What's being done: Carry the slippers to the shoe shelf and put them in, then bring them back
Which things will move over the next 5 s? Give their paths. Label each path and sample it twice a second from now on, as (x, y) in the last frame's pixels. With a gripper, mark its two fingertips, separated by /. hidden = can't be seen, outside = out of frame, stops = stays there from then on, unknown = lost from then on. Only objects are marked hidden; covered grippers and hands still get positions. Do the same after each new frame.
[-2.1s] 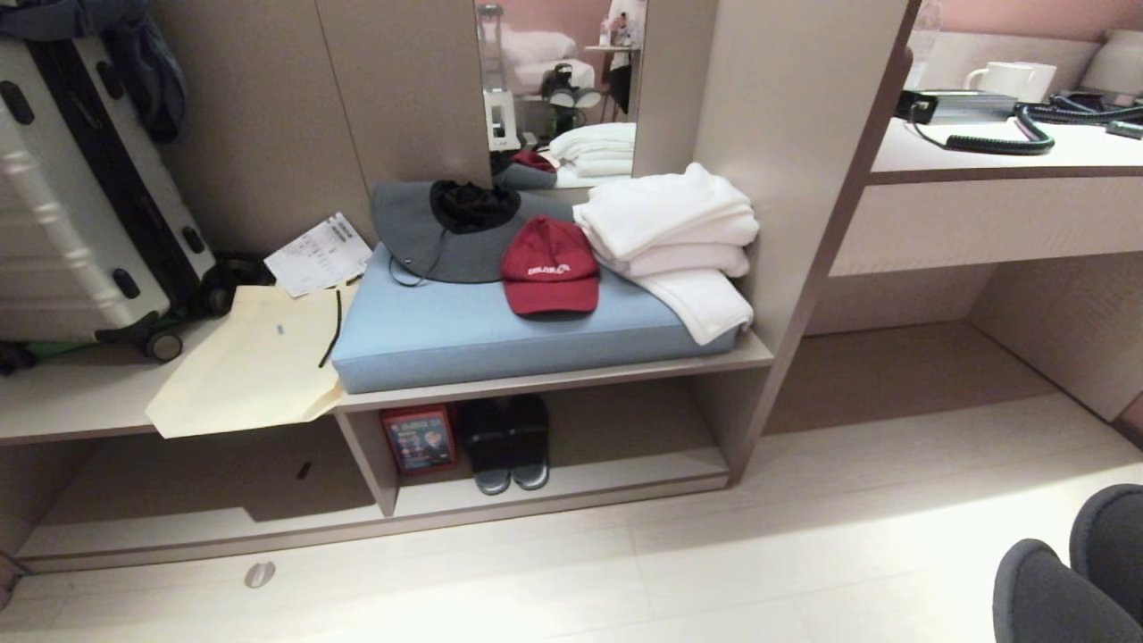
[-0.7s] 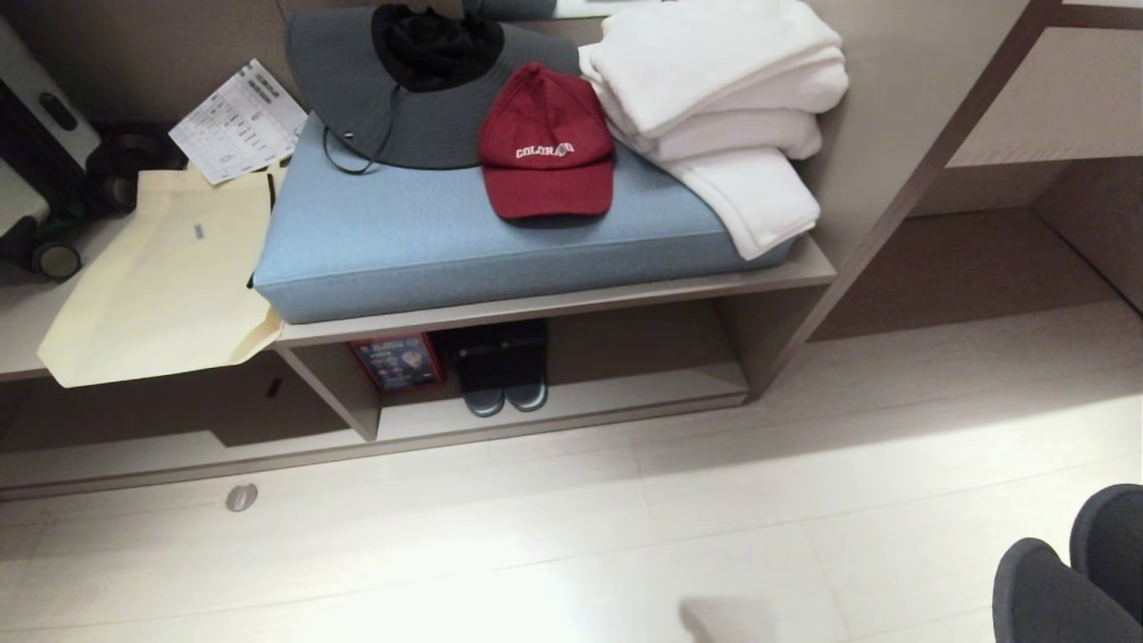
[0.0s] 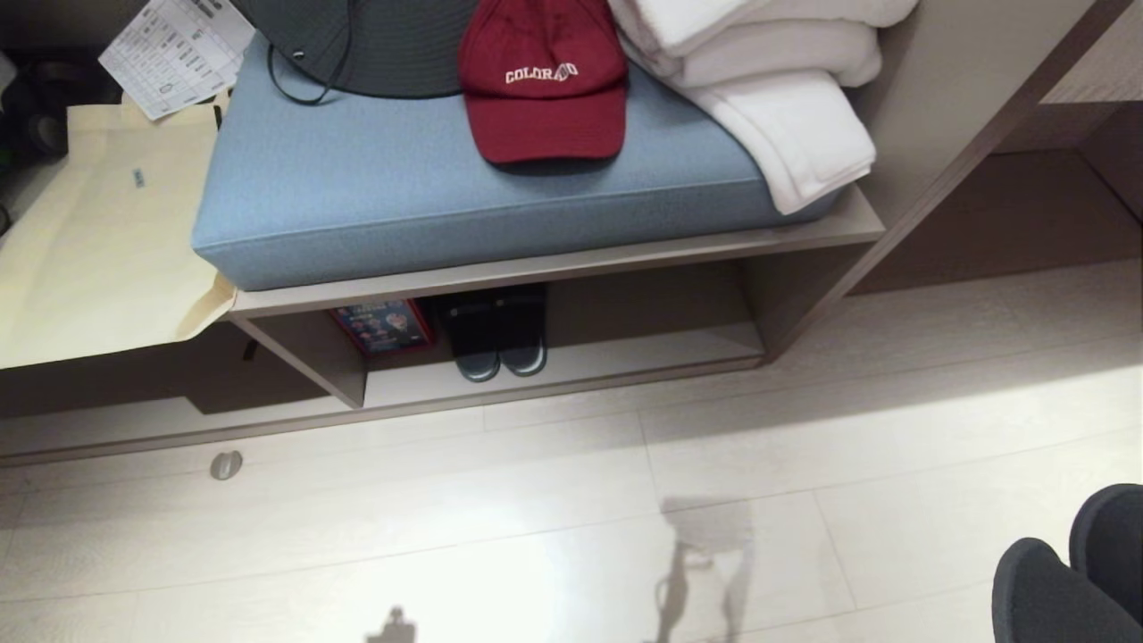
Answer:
dark grey slipper: (1064, 607) (1064, 607) (1064, 607) (1063, 607) (1059, 607) (1058, 607) (1061, 606) (1080, 597) (1089, 529) (1047, 404) (977, 259)
dark grey slipper: (1118, 550) (1118, 550) (1117, 550) (1116, 548) (1114, 547) (1114, 547) (1116, 547) (1123, 528) (1120, 418) (1083, 292) (1026, 184)
robot's right gripper: outside outside outside outside outside outside outside outside outside (1115, 252)/(1119, 250) outside

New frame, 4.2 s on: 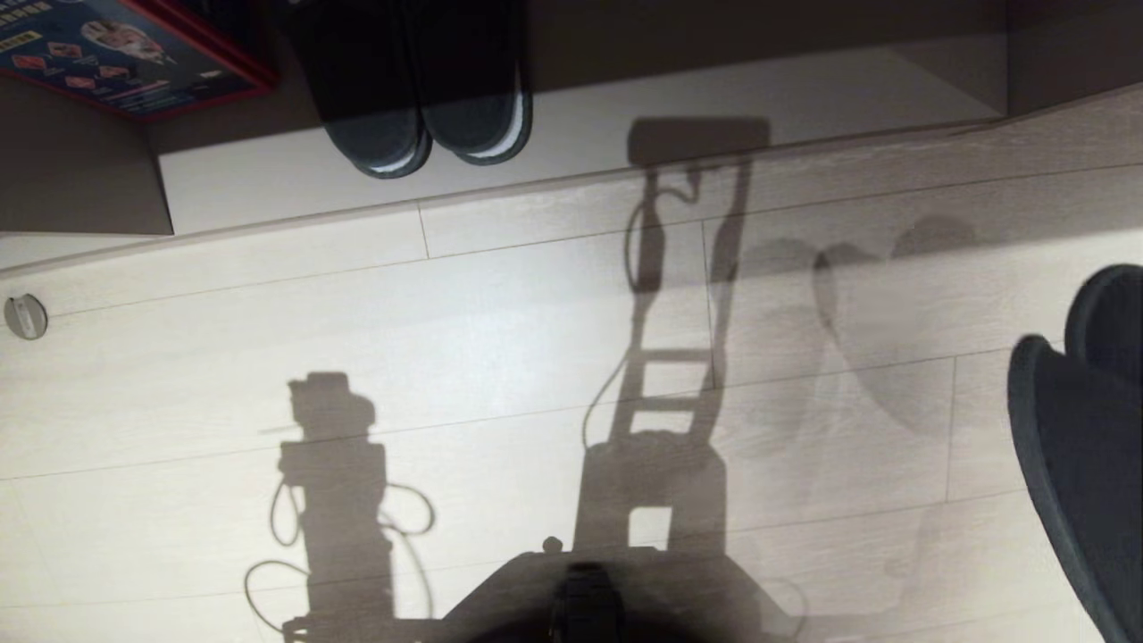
dark grey slipper: (1089, 491) (1019, 346) (949, 202) (888, 79) (864, 47) (852, 45) (841, 48) stops
dark grey slipper: (1116, 357) (1060, 249) (1004, 140) (955, 48) (938, 21) (939, 18) (942, 18) (950, 21) stops
robot's right gripper: outside (1090, 88)/(1094, 87) outside outside outside outside outside outside (903, 0)/outside (1097, 51)/outside outside

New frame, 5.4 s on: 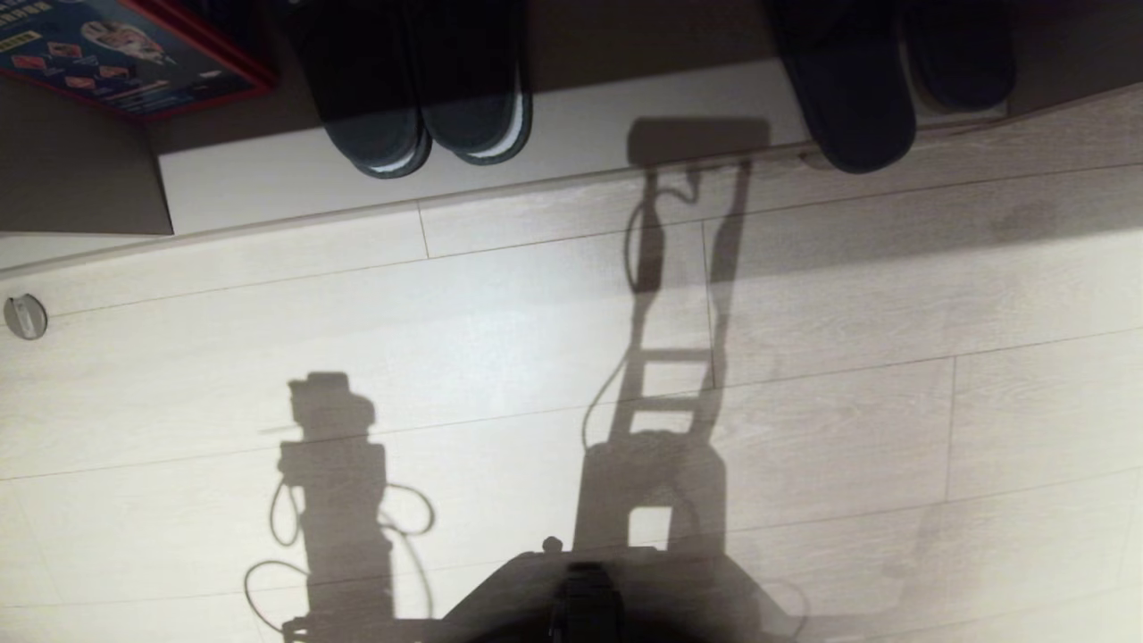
robot's right gripper: outside outside outside outside outside outside (1080, 78)/(1141, 70) (951, 12)/outside outside outside outside

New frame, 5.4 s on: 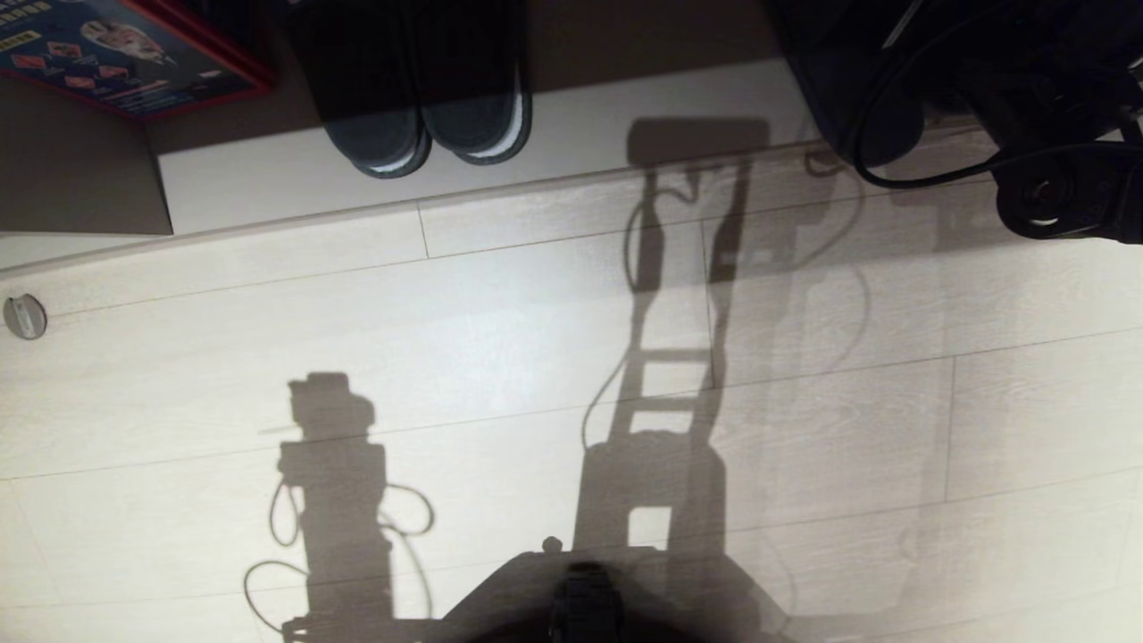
dark grey slipper: (847, 43) (857, 41) (877, 52) (956, 147) (1035, 242) (1095, 342) (1077, 462) (1059, 582) (1056, 606) stops
dark grey slipper: (936, 21) (942, 21) (955, 30) (1018, 93) (1080, 155) (1130, 235) (1128, 381) (1126, 528) (1125, 557) stops
robot's right gripper: outside outside outside (916, 11)/(920, 10) (1022, 175)/(1026, 173) outside outside outside outside stops

